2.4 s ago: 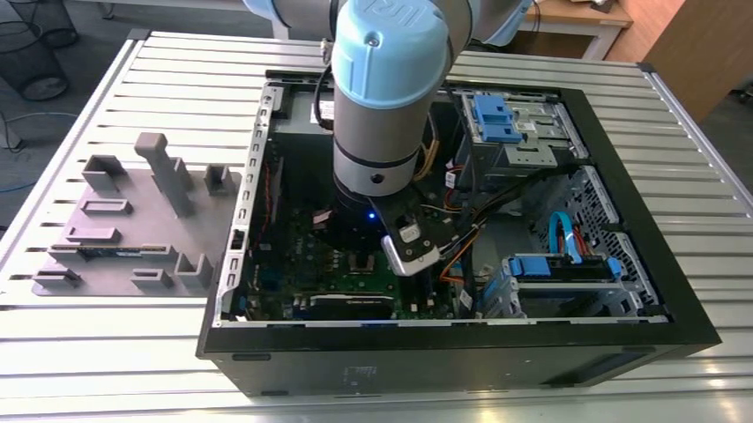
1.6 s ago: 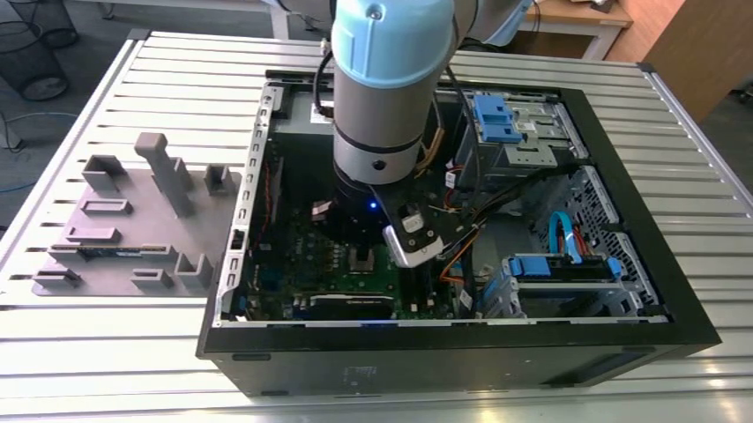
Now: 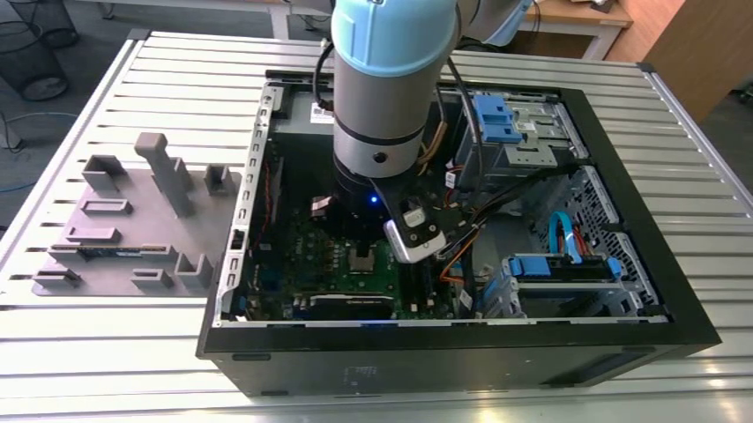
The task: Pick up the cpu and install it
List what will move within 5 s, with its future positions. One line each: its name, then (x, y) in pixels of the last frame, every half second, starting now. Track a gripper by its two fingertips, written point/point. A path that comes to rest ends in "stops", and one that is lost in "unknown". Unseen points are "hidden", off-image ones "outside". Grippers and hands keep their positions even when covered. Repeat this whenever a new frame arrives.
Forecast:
gripper: (369, 261)/(369, 261) (369, 260)/(369, 260) (369, 257)/(369, 257) (369, 257)/(369, 257) (369, 256)/(369, 256) (369, 255)/(369, 255) (370, 255)/(370, 255) (370, 256)/(370, 256) (373, 255)/(372, 255) (376, 253)/(376, 253) (381, 250)/(380, 250)

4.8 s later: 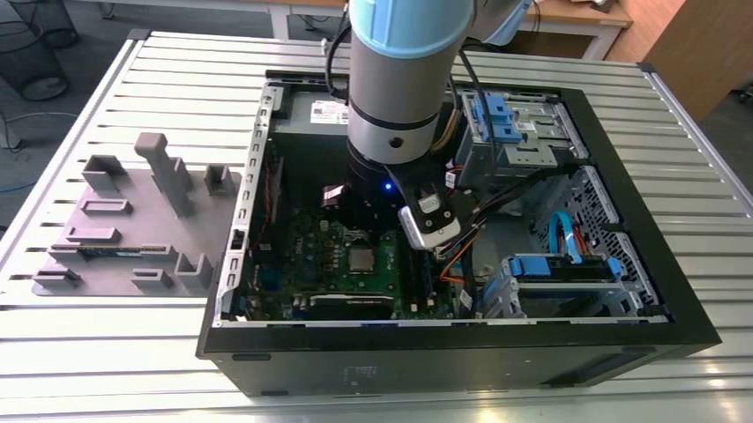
gripper: (379, 251)/(379, 251) (383, 247)/(383, 247) (386, 244)/(386, 244) (388, 243)/(387, 243) (389, 244)/(388, 244) (391, 244)/(390, 244) (393, 244)/(393, 244) (394, 240)/(394, 240) (395, 236)/(394, 236) (397, 235)/(396, 235) (401, 234)/(400, 234)

